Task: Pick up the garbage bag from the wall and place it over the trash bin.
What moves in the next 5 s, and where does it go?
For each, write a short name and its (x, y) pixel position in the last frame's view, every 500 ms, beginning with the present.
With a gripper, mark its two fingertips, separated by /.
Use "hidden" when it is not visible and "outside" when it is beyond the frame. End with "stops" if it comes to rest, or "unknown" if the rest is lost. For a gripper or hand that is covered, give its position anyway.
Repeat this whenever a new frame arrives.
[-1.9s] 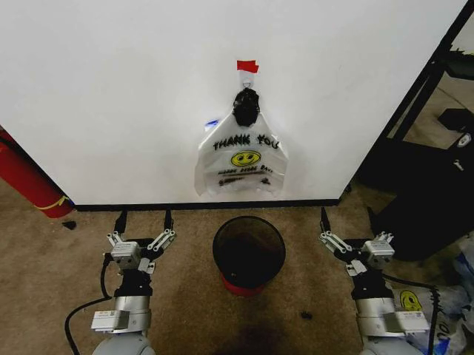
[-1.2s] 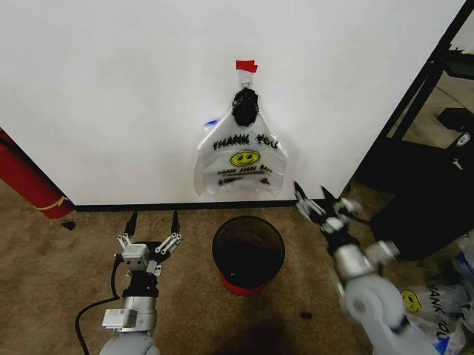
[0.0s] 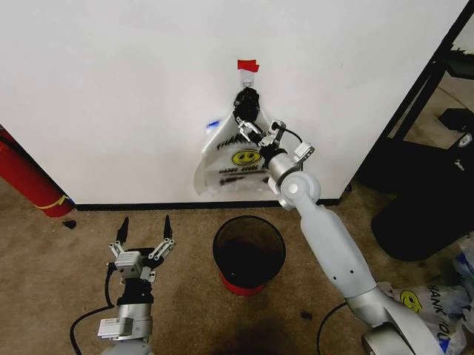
translucent smiley plastic bag with blue handles: (243, 156) (243, 156) (243, 157) (245, 159) (250, 163) (257, 170) (265, 177) (272, 184) (270, 178) (266, 169) (265, 167)
robot's left gripper: (128, 219)/(166, 217) (132, 220)/(169, 217) (131, 219)/(168, 216) (134, 219)/(171, 216) (136, 217)/(173, 215) (137, 213)/(175, 212) (137, 212)/(175, 211) (131, 215)/(169, 212) (131, 216)/(169, 213) (139, 207)/(178, 208) (214, 180)/(247, 190)
robot's right gripper: (250, 122)/(236, 113) (248, 119)/(242, 115) (246, 117)/(246, 117) (257, 143)/(257, 143) (267, 176)/(267, 176) (286, 204)/(286, 204) (290, 237)/(290, 237) (296, 264)/(296, 264) (299, 282)/(298, 282) (296, 217)/(296, 217) (291, 213)/(291, 213)

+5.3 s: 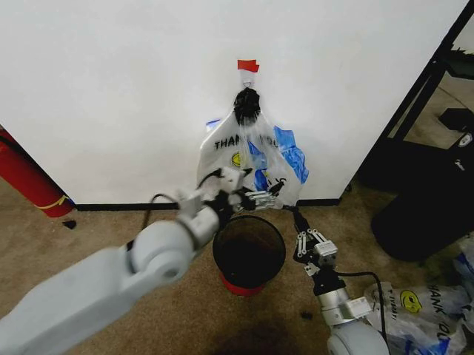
translucent smiley plastic bag with blue handles: (265, 167) (267, 167) (267, 167) (268, 167) (263, 168) (257, 168) (255, 167) (257, 168) (257, 169) (260, 176) (261, 185)
robot's left gripper: (250, 170)/(278, 182) (257, 165)/(280, 176) (257, 178)/(267, 180) (263, 170)/(263, 170) (250, 154)/(251, 154) (248, 160)/(248, 160) (256, 160)/(257, 160) (251, 157)/(251, 157) (244, 156)/(244, 156) (241, 161)/(241, 161) (231, 188)/(231, 188)
robot's right gripper: (294, 214)/(294, 214) (303, 212)/(303, 212) (304, 210)/(304, 210) (303, 211)/(303, 211) (310, 213)/(305, 215) (331, 190)/(306, 196) (310, 169)/(284, 175) (286, 162)/(270, 165) (277, 162)/(273, 163) (283, 168)/(283, 168) (283, 187)/(283, 187)

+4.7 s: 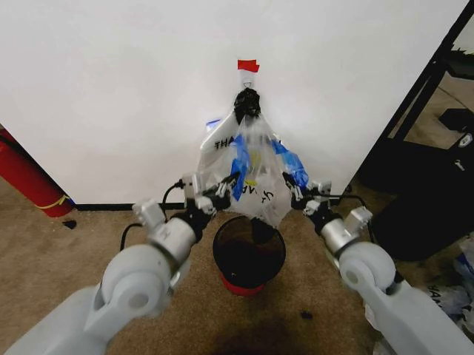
translucent smiley plastic bag with blue handles: (261, 180) (261, 189) (264, 198) (266, 206) (264, 214) (259, 223) (258, 206) (256, 215) (247, 225) (253, 236) (250, 251)
robot's left gripper: (237, 174)/(237, 174) (232, 195)/(232, 195) (226, 205)/(226, 205) (213, 211)/(214, 211) (205, 207)/(205, 207) (212, 216)/(212, 216) (199, 197)/(199, 197) (203, 198)/(203, 198) (197, 212)/(197, 212) (200, 238)/(200, 238) (194, 260)/(194, 260)
robot's right gripper: (284, 175)/(284, 175) (283, 192)/(283, 192) (294, 194)/(294, 194) (308, 199)/(308, 199) (306, 209)/(306, 209) (296, 208)/(296, 208) (307, 192)/(307, 192) (296, 195)/(296, 195) (282, 224)/(282, 224) (293, 238)/(293, 238) (295, 259)/(295, 259)

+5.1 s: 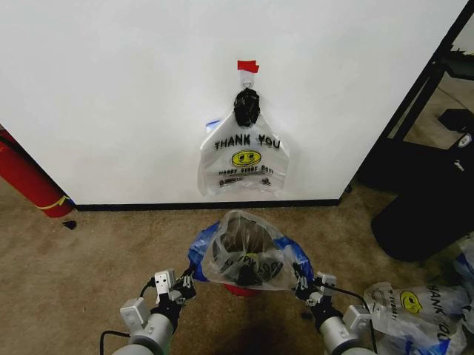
robot's left gripper: (194, 266)/(195, 266) (195, 279)/(195, 279) (202, 278)/(202, 278) (204, 277)/(204, 277) (200, 280)/(207, 280) (191, 288)/(216, 288) (184, 249)/(217, 253) (208, 203)/(234, 216) (231, 201)/(250, 215) (233, 209)/(243, 216) (236, 220)/(238, 222)
robot's right gripper: (295, 265)/(295, 265) (292, 265)/(292, 265) (288, 260)/(288, 260) (290, 258)/(290, 258) (297, 258)/(291, 257) (319, 264)/(297, 267) (353, 258)/(320, 263) (402, 239)/(358, 240) (419, 237)/(368, 237) (421, 229)/(372, 227) (419, 229)/(372, 226)

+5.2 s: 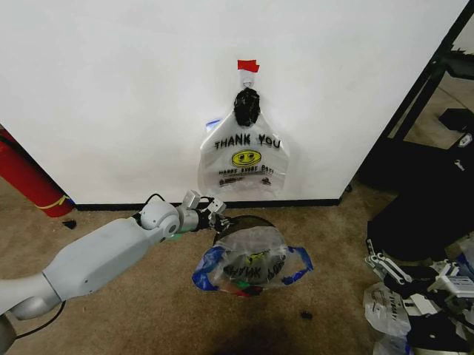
translucent smiley plastic bag with blue handles: (251, 260) (253, 250) (232, 247) (234, 243) (233, 240) (233, 234) stops
black mesh trash bin with red base: (249, 254) (250, 245) (223, 243) (224, 241) stops
robot's left gripper: (237, 221)/(237, 222) (227, 213)/(228, 213) (193, 233)/(194, 233) (194, 232)/(195, 232) (195, 239)/(196, 239) (181, 224)/(192, 219) (197, 199)/(226, 209) (225, 208)/(246, 225) (228, 218)/(240, 228) (229, 222)/(229, 222) (232, 217)/(232, 217)
robot's right gripper: (420, 229)/(373, 226) (418, 224)/(371, 220) (405, 218)/(362, 215) (400, 219)/(357, 217) (396, 219)/(353, 217) (394, 219)/(352, 217) (404, 230)/(363, 223) (407, 231)/(365, 223) (405, 228)/(364, 220) (399, 228)/(359, 220) (337, 222)/(307, 220)

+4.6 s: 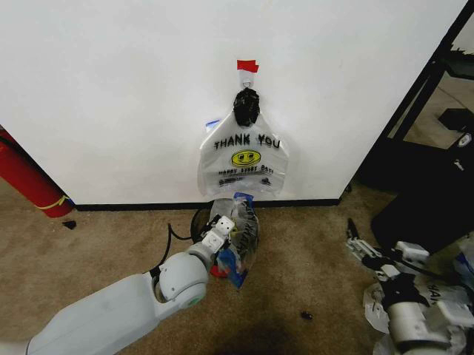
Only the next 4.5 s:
translucent smiley plastic bag with blue handles: (234, 236) (235, 235) (234, 235) (233, 236) (233, 236) (232, 235) (232, 236) (236, 237) (240, 238) (244, 239)
black mesh trash bin with red base: (224, 239) (224, 239) (224, 239) (224, 239) (224, 239) (222, 238) (224, 239) (231, 239) (241, 238) (250, 236)
robot's left gripper: (228, 222)/(228, 222) (234, 216)/(234, 216) (231, 217)/(231, 217) (227, 218)/(228, 218) (226, 218)/(227, 218) (225, 218)/(225, 218) (223, 215)/(223, 215) (204, 209)/(204, 209) (185, 220)/(185, 220) (189, 222)/(193, 223)
robot's right gripper: (392, 229)/(353, 222) (334, 221)/(305, 221) (281, 219)/(255, 217) (270, 222)/(244, 219) (264, 230)/(242, 228) (254, 231)/(246, 230) (250, 232)/(250, 232) (264, 235)/(264, 235) (272, 235)/(271, 235) (281, 238)/(281, 238)

